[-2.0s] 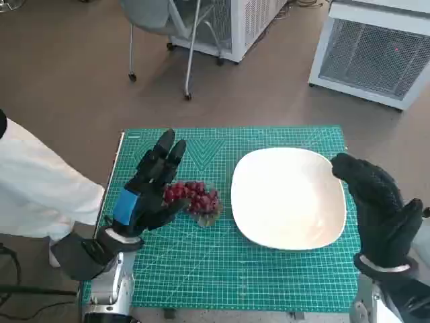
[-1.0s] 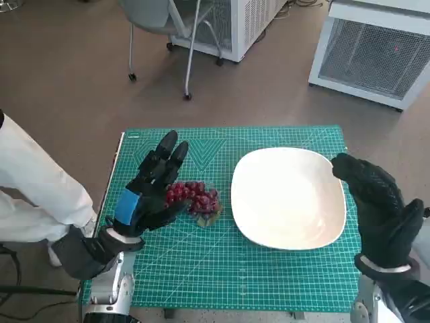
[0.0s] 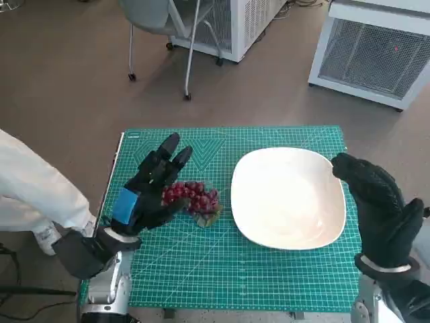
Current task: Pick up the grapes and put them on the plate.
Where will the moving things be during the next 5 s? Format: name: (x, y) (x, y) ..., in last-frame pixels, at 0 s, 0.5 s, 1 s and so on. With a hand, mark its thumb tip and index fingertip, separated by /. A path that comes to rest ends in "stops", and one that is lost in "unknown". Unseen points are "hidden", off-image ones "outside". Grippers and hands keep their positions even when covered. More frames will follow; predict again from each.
left robot hand: (189, 200)/(191, 147) (191, 209)/(187, 141) (186, 219)/(201, 164) (186, 216)/(205, 163) (185, 214)/(205, 165) (184, 211)/(203, 169) (183, 209)/(202, 172) (183, 208)/(203, 173) (183, 208)/(203, 175) stops

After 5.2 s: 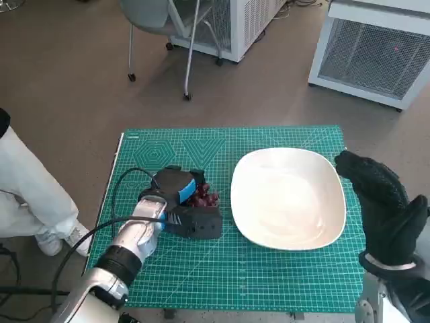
bunch of red grapes: (191, 201) (192, 195) (192, 190) (192, 177) (192, 168) (215, 172) (265, 174) (279, 178) (285, 182) (290, 186) hidden
left robot hand: (184, 208)/(202, 178) (185, 202)/(203, 172) (185, 196)/(204, 165) (186, 183)/(203, 153) (186, 172)/(202, 141) (209, 177)/(229, 146) (260, 175)/(286, 147) (274, 178)/(303, 151) (279, 181)/(311, 155) (284, 185)/(318, 160) (287, 188)/(321, 142)
right robot hand: (423, 196)/(337, 157) (423, 195)/(337, 156) (423, 195)/(337, 155) (422, 193)/(337, 154) (421, 192)/(337, 153) (423, 192)/(338, 153) (426, 196)/(340, 154) (428, 198)/(343, 156) (429, 200)/(345, 157) stops

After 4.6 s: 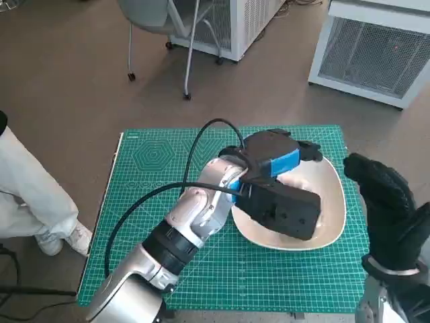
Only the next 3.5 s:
left robot hand: (284, 188)/(321, 157) (287, 188)/(321, 138) (286, 183)/(314, 120) (225, 161)/(221, 94) (196, 179)/(192, 123) (191, 183)/(189, 127) (186, 186)/(187, 131) (181, 190)/(184, 135)
right robot hand: (429, 203)/(346, 159) (429, 202)/(344, 159) (428, 201)/(343, 159) (424, 200)/(341, 157) (421, 196)/(337, 155) (419, 196)/(335, 155) (417, 195)/(334, 155) (416, 194)/(333, 155)

